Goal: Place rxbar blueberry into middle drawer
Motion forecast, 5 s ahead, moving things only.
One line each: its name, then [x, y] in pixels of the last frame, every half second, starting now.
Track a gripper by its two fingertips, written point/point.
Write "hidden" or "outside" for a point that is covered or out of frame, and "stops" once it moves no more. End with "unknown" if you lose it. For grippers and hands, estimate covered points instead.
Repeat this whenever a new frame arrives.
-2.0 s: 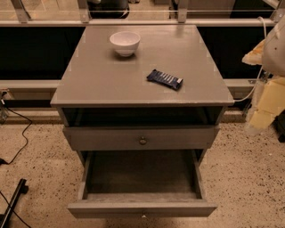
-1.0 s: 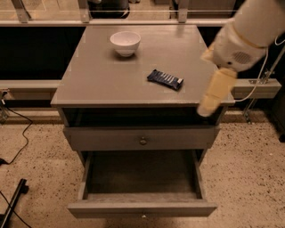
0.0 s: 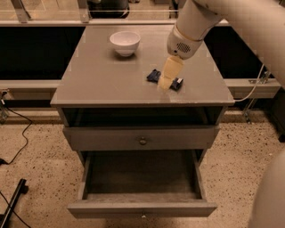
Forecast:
dark blue snack bar: [165, 80] [165, 80] [165, 80] [165, 80] [165, 80] [165, 80] [165, 80] [162, 81] [159, 82] stops
gripper with yellow fingers: [162, 90]/[169, 51] [161, 90]/[169, 56] [162, 89]/[168, 65] [165, 88]/[169, 73] [166, 89]/[171, 74] [167, 90]/[171, 75] [167, 91]/[171, 76] [166, 88]/[169, 78] [163, 87]/[166, 80] [169, 88]/[170, 83] [172, 94]/[172, 80]

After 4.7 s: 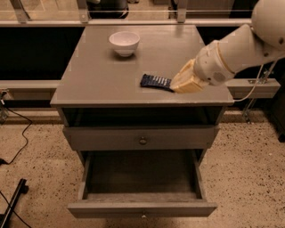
gripper with yellow fingers: [171, 89]/[171, 85] [172, 97]/[172, 78] [172, 105]/[173, 72] [171, 109]/[174, 66] [168, 104]/[174, 61] [165, 97]/[171, 61] [161, 96]/[166, 69] [158, 94]/[161, 77] [157, 91]/[159, 79] [157, 91]/[159, 79] [160, 91]/[161, 79]

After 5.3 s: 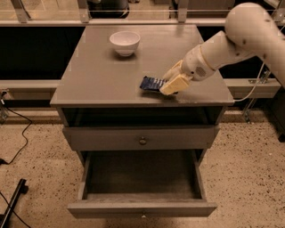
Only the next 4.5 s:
dark blue snack bar: [159, 86] [169, 88] [184, 103] [184, 142] [181, 156] [177, 164] [172, 172] [167, 177] [161, 177] [154, 175]
gripper with yellow fingers: [163, 92]/[163, 78] [173, 97]/[173, 79] [188, 114]/[187, 92] [186, 152]/[187, 132] [183, 166]/[184, 147] [179, 174]/[181, 156] [173, 181]/[175, 165] [167, 186]/[170, 171] [161, 185]/[163, 171] [154, 182]/[156, 169]

